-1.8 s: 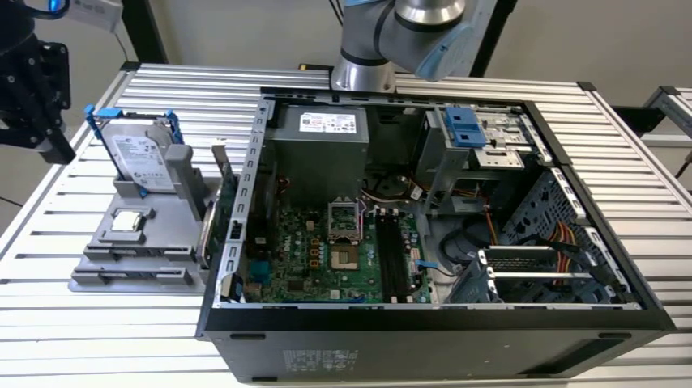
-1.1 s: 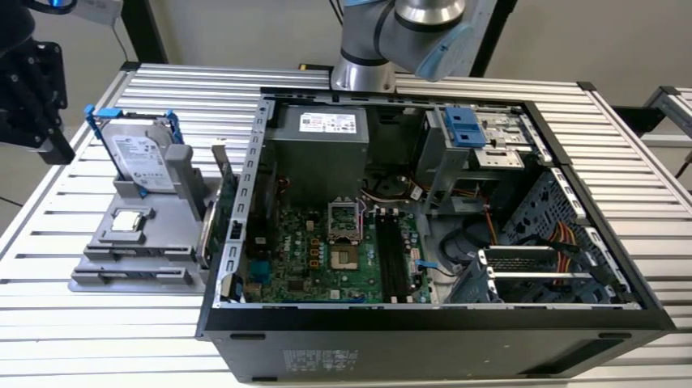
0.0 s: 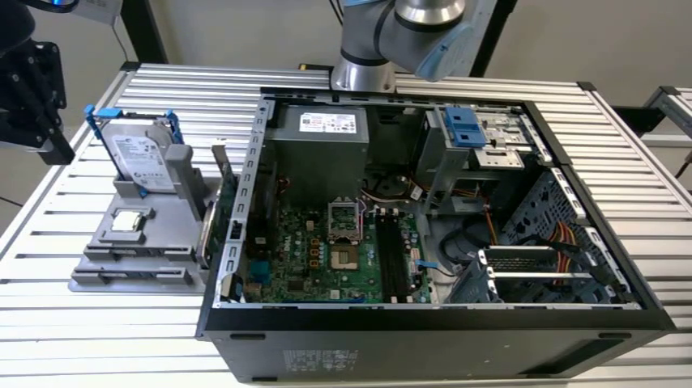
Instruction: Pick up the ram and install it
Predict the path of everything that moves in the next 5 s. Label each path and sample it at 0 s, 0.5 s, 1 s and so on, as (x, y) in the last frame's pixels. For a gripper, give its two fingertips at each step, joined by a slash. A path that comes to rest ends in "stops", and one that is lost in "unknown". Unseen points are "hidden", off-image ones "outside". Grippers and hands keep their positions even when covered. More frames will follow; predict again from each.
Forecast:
gripper: (62, 159)/(62, 159) (62, 159)/(62, 159) (71, 120)/(38, 182) (71, 121)/(38, 183) (71, 120)/(38, 182) (71, 120)/(38, 182) (75, 121)/(41, 183) (80, 123)/(43, 184) stops

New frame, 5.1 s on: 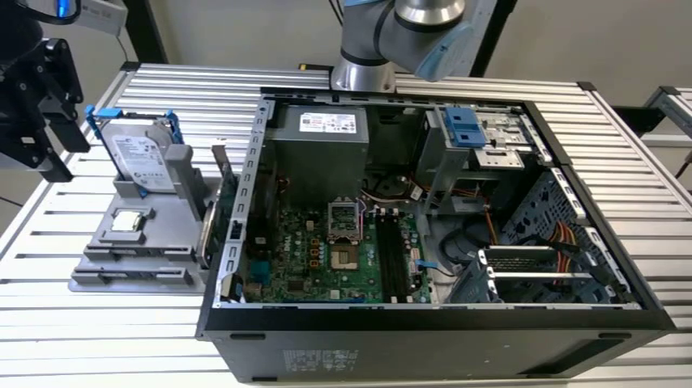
gripper: (82, 126)/(45, 188) (83, 128)/(47, 190) (84, 130)/(48, 192) (86, 133)/(50, 194) (87, 135)/(52, 196) (89, 137)/(54, 198) (90, 139)/(56, 200) (91, 141)/(57, 202) (93, 143)/(59, 204) stops

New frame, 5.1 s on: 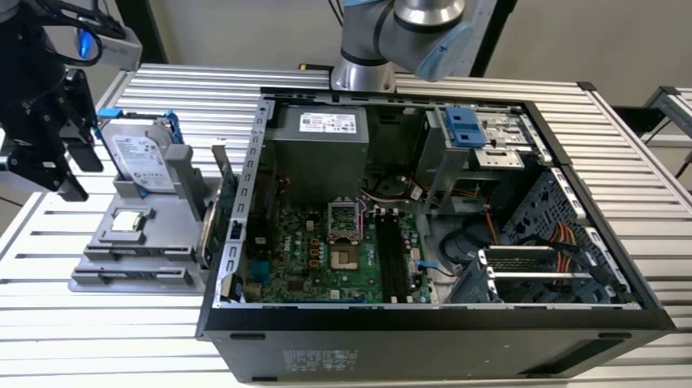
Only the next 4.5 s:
gripper: (95, 148)/(63, 208) (97, 149)/(65, 210) (98, 151)/(66, 211) (99, 153)/(68, 213) (100, 154)/(69, 214) (102, 156)/(71, 216) (103, 158)/(73, 218) (104, 160)/(75, 220) (109, 162)/(79, 221) (111, 165)/(80, 224)

